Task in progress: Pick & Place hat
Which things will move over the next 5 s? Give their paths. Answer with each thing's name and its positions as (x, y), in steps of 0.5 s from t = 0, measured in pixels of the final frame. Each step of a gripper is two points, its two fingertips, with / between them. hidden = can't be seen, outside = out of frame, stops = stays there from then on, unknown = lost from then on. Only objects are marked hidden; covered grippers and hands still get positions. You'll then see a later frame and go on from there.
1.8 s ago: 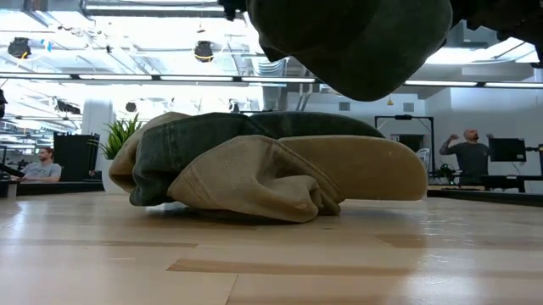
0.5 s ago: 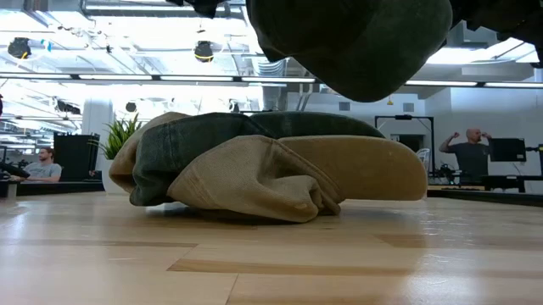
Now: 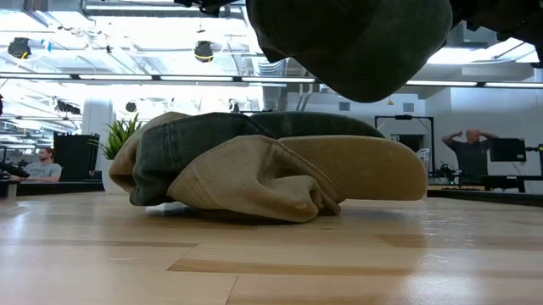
dark green baseball cap: (349, 27) (349, 29) (349, 31) (349, 31) (344, 36) (344, 36) (344, 36) (343, 36) (325, 42) (302, 50) (281, 53)

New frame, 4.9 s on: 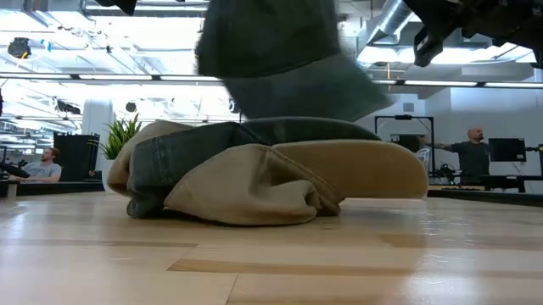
dark green baseball cap: (284, 56) (266, 39) (248, 22) (236, 17) (234, 35) (230, 50) (239, 65) (249, 81) (253, 97) (253, 108) (254, 116)
robot's left gripper: outside outside outside outside outside (242, 6)/(242, 6) (261, 18)/(261, 18) (268, 43)/(268, 43) (272, 63)/(272, 63) (269, 69)/(269, 69) (271, 83)/(270, 83)
robot's right gripper: outside outside outside outside outside outside outside/(392, 3) (399, 2)/(388, 19) (392, 24)/(384, 38) (391, 26)/(384, 40) (390, 32)/(383, 45)

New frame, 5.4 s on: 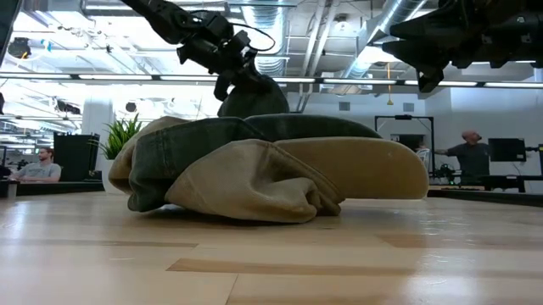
dark green baseball cap: (254, 121) (254, 130) (254, 130) (254, 129) (254, 129) (254, 130) (254, 132) (254, 135) (254, 136) (254, 134) (256, 132)
robot's left gripper: (271, 87)/(270, 88) (271, 101)/(270, 102) (271, 101)/(271, 101) (272, 100)/(272, 100) (272, 99)/(271, 100) (273, 99)/(270, 102) (270, 103)/(268, 106) (269, 104)/(268, 107) (264, 110)/(263, 114) (264, 113)/(263, 117) (275, 109)/(273, 112)

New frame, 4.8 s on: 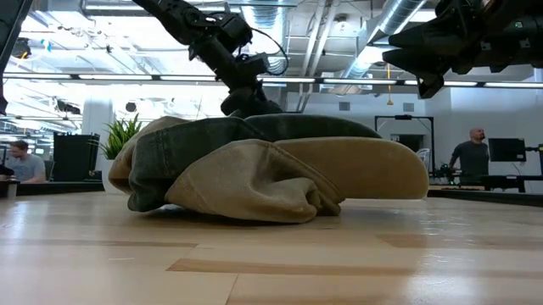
robot's left gripper: (271, 110)/(269, 115) (273, 111)/(273, 112) (270, 112)/(270, 112) (273, 110)/(272, 110) (279, 104)/(279, 104) (279, 102)/(277, 106) (278, 99)/(271, 108) (275, 96)/(269, 105) (277, 94)/(271, 103) (276, 94)/(274, 103) (271, 98)/(273, 104)

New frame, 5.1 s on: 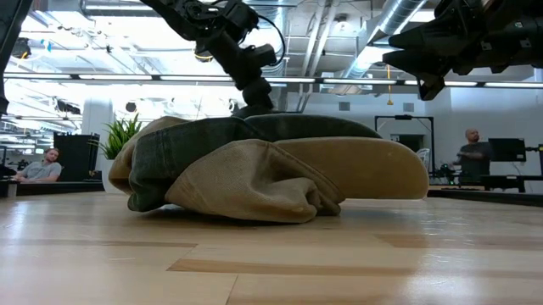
robot's left gripper: (269, 100)/(272, 105) (269, 107)/(272, 110) (274, 88)/(279, 91) (259, 33)/(261, 25) (209, 37)/(208, 24) (206, 59)/(209, 52) (208, 69)/(211, 63) (207, 78)/(209, 73) (209, 69)/(212, 64) stops
robot's right gripper: (388, 44)/(382, 58) (388, 44)/(382, 58) (388, 44)/(382, 57) (388, 22)/(381, 36) (356, 33)/(353, 43) (304, 72)/(306, 77) (272, 96)/(271, 97) (263, 90)/(261, 90) (270, 100)/(269, 99) (261, 105)/(259, 104) (261, 112)/(261, 111)

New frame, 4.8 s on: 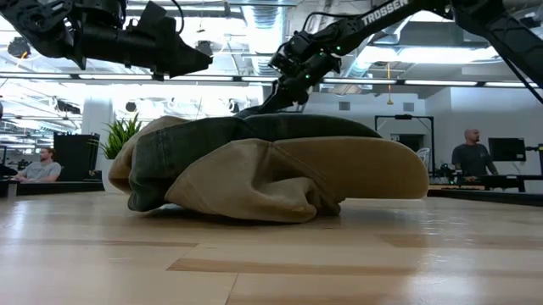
robot's right gripper: (260, 110)/(258, 109) (258, 112)/(259, 112) (257, 105)/(257, 104) (268, 103)/(268, 103) (271, 105)/(272, 105) (266, 112)/(266, 112) (270, 104)/(271, 104) (274, 106)/(275, 105) (268, 100)/(269, 100) (272, 99)/(272, 99) (258, 99)/(259, 99)

